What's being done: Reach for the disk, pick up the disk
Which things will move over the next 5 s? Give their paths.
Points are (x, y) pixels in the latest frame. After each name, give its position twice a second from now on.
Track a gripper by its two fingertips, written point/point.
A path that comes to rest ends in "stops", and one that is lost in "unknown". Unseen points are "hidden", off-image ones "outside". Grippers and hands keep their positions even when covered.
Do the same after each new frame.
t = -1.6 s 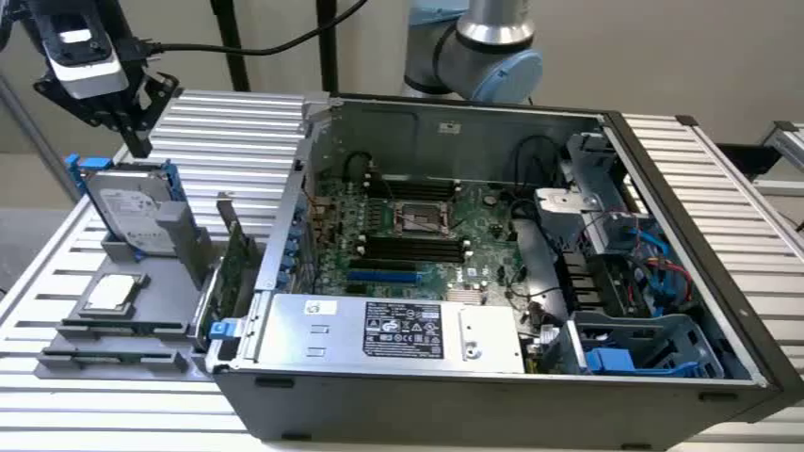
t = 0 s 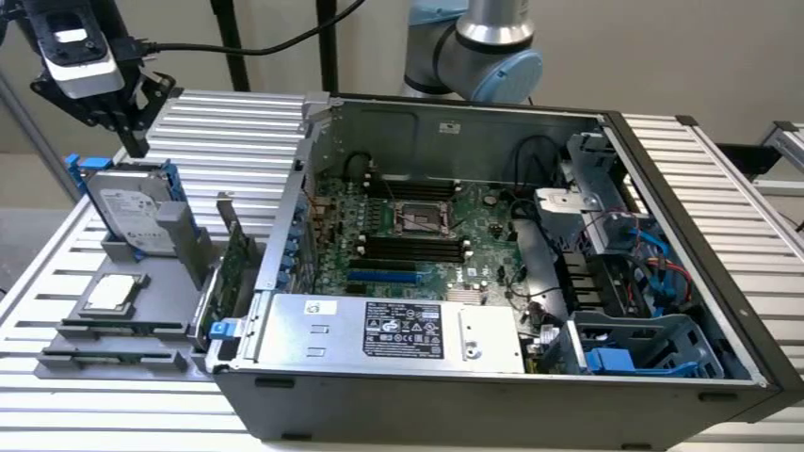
black two-finger gripper: (137, 154)/(146, 153) (123, 153)/(132, 152) (110, 152)/(119, 151) (97, 151)/(105, 150) (83, 150)/(92, 148) stops

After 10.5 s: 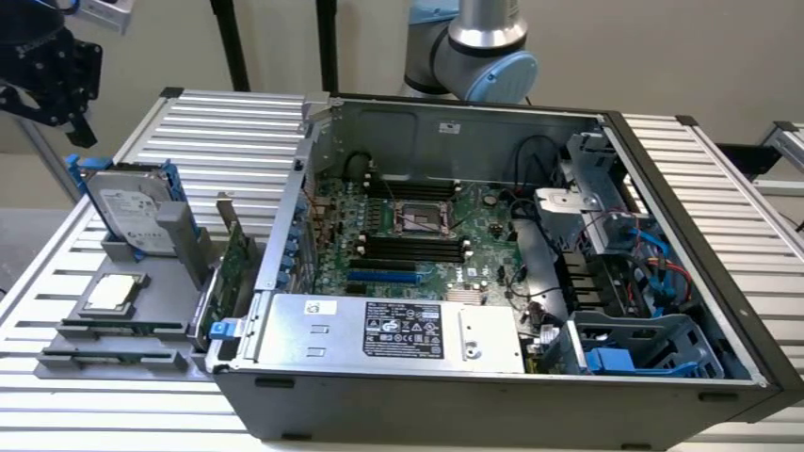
black two-finger gripper: (84, 148)/(89, 144) (83, 147)/(87, 143) (83, 147)/(87, 143) (83, 147)/(87, 143) (80, 152)/(91, 141) (78, 157)/(94, 141) (79, 163)/(98, 144) (80, 169)/(101, 148) (81, 175)/(104, 152) (84, 181)/(108, 157) (87, 188)/(111, 163)

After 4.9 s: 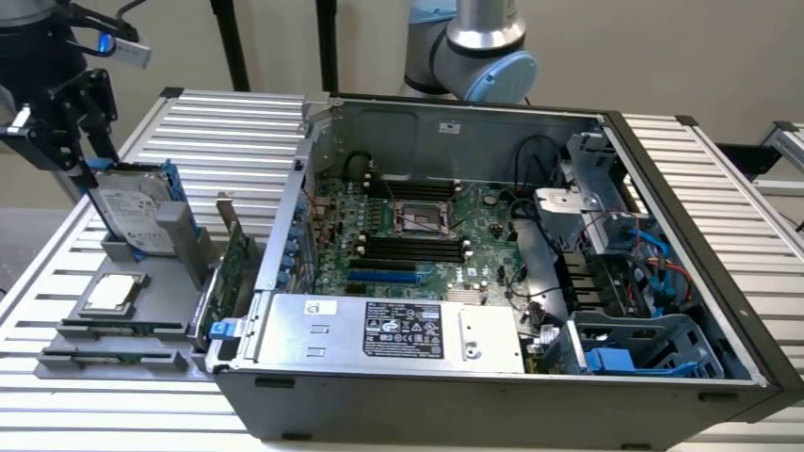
black two-finger gripper: (87, 187)/(111, 162) (90, 191)/(114, 166) (93, 194)/(116, 169) (95, 196)/(118, 171) (95, 197)/(118, 172) (97, 197)/(117, 175) (100, 195)/(113, 179) stops

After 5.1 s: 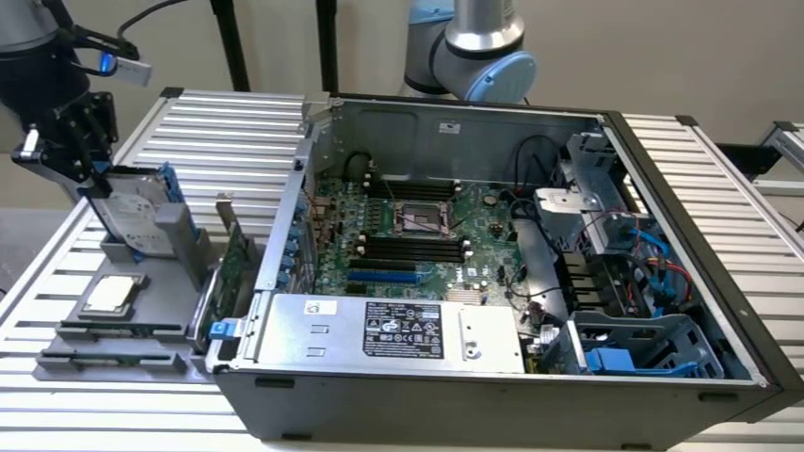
hard disk in blue caddy: (134, 211) (133, 211) (133, 211) (131, 207) (130, 203) (128, 198) (125, 191) (120, 178) (114, 163) (111, 145) (113, 129)
black two-finger gripper: (98, 196)/(108, 183) (97, 197)/(107, 185) (97, 197)/(107, 185) (94, 192)/(104, 179) (90, 187)/(100, 174) (87, 181)/(97, 169) (82, 172)/(92, 160) (72, 157)/(82, 145) (63, 140)/(73, 129) (58, 122)/(68, 110) (57, 103)/(67, 92)

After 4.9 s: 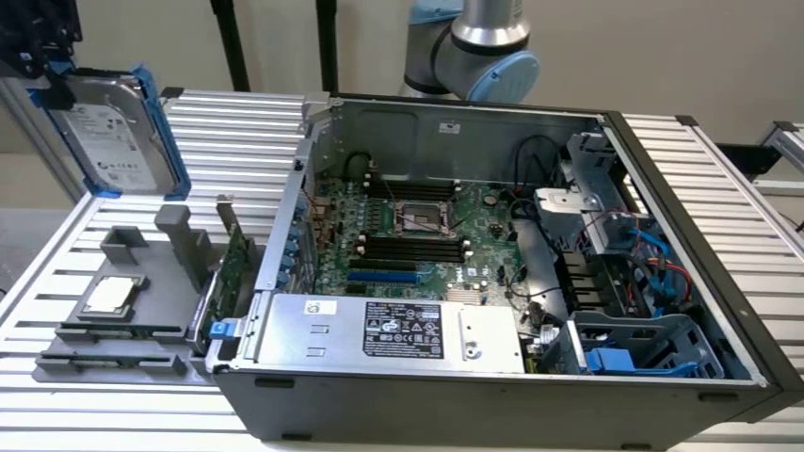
hard disk in blue caddy: (112, 133) (118, 115) (128, 99) (142, 86) (159, 74) (179, 64) (199, 59) (221, 57) (243, 58) (265, 64) (286, 70)
black two-finger gripper: (57, 107)/(67, 95) (61, 87)/(71, 77) (73, 69)/(82, 60) (88, 53)/(96, 44) (104, 39)/(112, 30) (122, 28)/(131, 19) (142, 19)/(149, 11) (166, 16)/(173, 8) (190, 17)/(196, 9) (212, 25)/(218, 16) (235, 33)/(240, 23)

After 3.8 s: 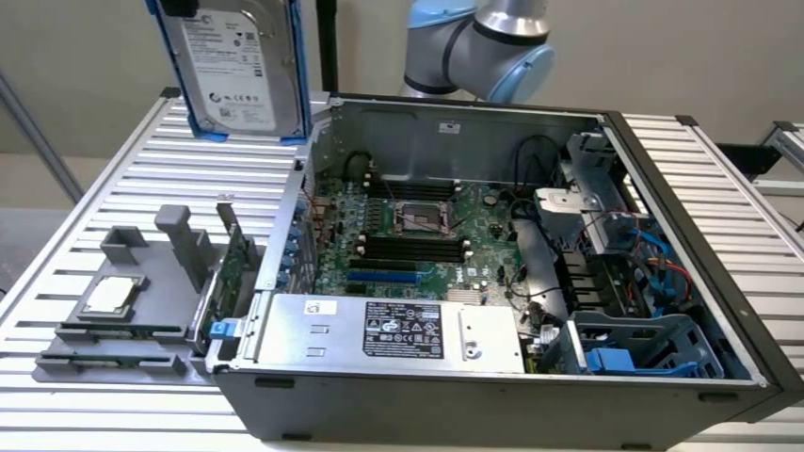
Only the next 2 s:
hard disk in blue caddy: (235, 55) (256, 61) (278, 67) (299, 73) (321, 79)
black two-finger gripper: (181, 14)/(187, 6) (203, 22)/(209, 13) (226, 30)/(231, 21) (249, 38)/(253, 28) (271, 46)/(275, 35)

